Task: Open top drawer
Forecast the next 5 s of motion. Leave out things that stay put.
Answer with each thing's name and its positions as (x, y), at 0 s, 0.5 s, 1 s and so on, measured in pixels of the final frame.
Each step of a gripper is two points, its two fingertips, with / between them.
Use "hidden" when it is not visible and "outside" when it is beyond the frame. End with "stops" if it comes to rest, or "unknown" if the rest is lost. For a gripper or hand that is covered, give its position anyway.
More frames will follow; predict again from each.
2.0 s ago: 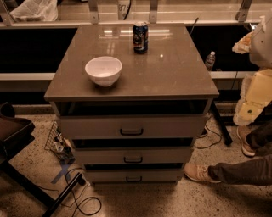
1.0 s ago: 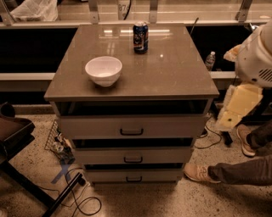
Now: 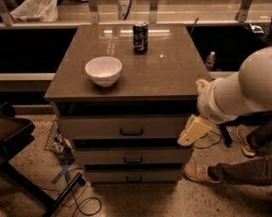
robot gripper with yellow fingers: (181, 143)/(197, 82) (172, 149)/(190, 94) (170, 155)/(188, 102) (168, 155)/(184, 104) (167, 153)/(178, 106) (169, 148)/(180, 109) (171, 138)/(179, 115) (173, 130)/(178, 119) stops

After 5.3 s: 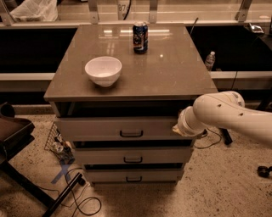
grey top drawer: (133, 123) (133, 123) (133, 123) (133, 123) (133, 123) (133, 123) (133, 123) (132, 124) (132, 128) (132, 129) (132, 132)
robot gripper with yellow fingers: (173, 129)/(177, 120) (173, 129)/(177, 120) (173, 129)/(177, 120) (171, 148)/(180, 111) (170, 153)/(181, 107) (169, 156)/(176, 108) (170, 158)/(176, 108) (167, 151)/(171, 116) (166, 143)/(170, 131) (167, 144)/(170, 133) (168, 147)/(170, 137)

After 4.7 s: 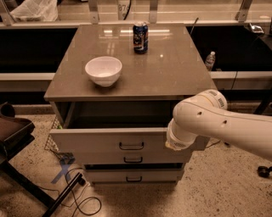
grey top drawer: (132, 129) (132, 132) (132, 133) (132, 133) (132, 133) (132, 135) (132, 139) (132, 140) (132, 142) stops
robot gripper with yellow fingers: (167, 144)/(170, 133) (168, 147)/(171, 138) (169, 147)/(171, 139) (169, 147)/(171, 139) (169, 147)/(171, 139) (170, 150)/(172, 142) (173, 159)/(173, 150) (173, 161)/(174, 151) (174, 165)/(175, 156) stops

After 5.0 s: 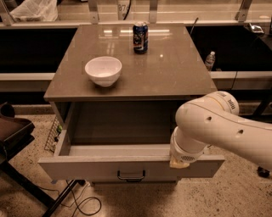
robot gripper with yellow fingers: (173, 165)/(174, 156) (178, 189)/(173, 127) (178, 185)/(172, 122) (176, 170)/(171, 111) (174, 155)/(170, 100) (172, 141)/(169, 99) (172, 132)/(170, 119) (174, 134)/(172, 127) (173, 138)/(171, 131) (170, 143)/(168, 138) (164, 152)/(161, 147)

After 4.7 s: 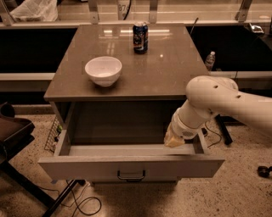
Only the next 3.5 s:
grey top drawer: (132, 142) (132, 144) (132, 148) (132, 154) (132, 156) (132, 156) (132, 162) (132, 167)
robot gripper with yellow fingers: (168, 146)/(166, 141) (161, 155)/(159, 150) (155, 167)/(153, 161) (149, 180)/(146, 173) (146, 184)/(144, 178) (146, 184)/(144, 178) (156, 198)/(140, 164) (165, 211)/(136, 150)

